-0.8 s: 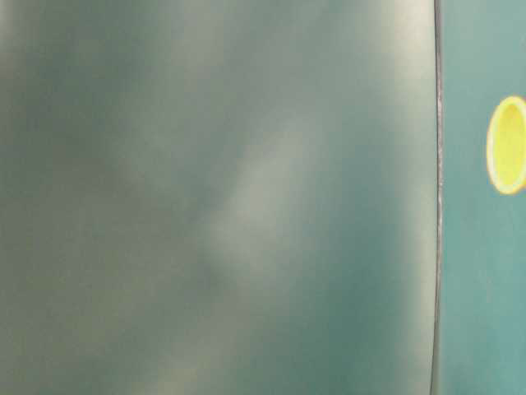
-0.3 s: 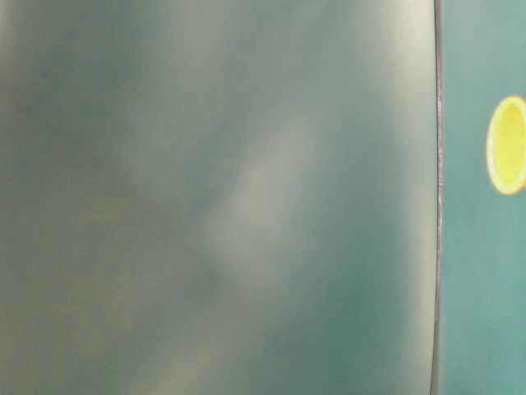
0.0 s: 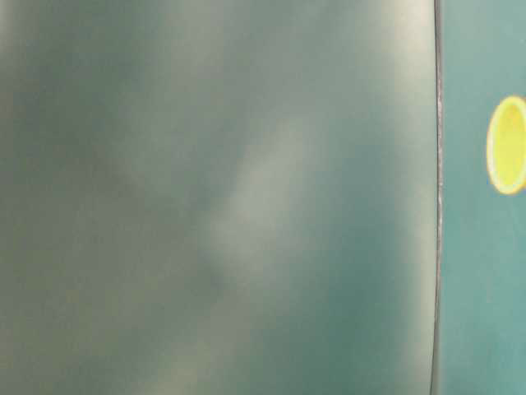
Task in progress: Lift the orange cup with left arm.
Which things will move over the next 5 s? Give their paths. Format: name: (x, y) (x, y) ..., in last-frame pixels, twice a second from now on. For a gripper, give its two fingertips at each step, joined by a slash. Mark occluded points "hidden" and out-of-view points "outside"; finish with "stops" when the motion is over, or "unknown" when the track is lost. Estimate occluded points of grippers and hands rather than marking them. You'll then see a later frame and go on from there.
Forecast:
orange cup: (511, 145) (511, 145) (511, 145) (511, 145) (511, 145) (511, 145) (514, 142) (514, 137) (515, 134) (490, 131) (463, 128)
black robot gripper: outside outside outside (524, 276)/(493, 274) (524, 236)/(511, 234) (524, 190)/(524, 197) (524, 164)/(524, 168) (524, 137)/(524, 146) (524, 132)/(524, 138) (507, 127)/(500, 135) (487, 122)/(474, 131)

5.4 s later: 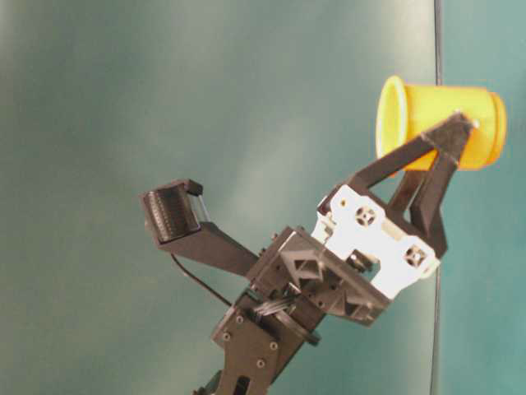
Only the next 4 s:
orange cup: (441, 126) (410, 137) (376, 147) (372, 145) (371, 145) (365, 141) stops
black robot gripper: (470, 118)/(452, 128) (435, 130)/(421, 138) (397, 141)/(386, 147) (393, 137)/(382, 145) (392, 136)/(382, 145) (384, 132)/(375, 140) stops

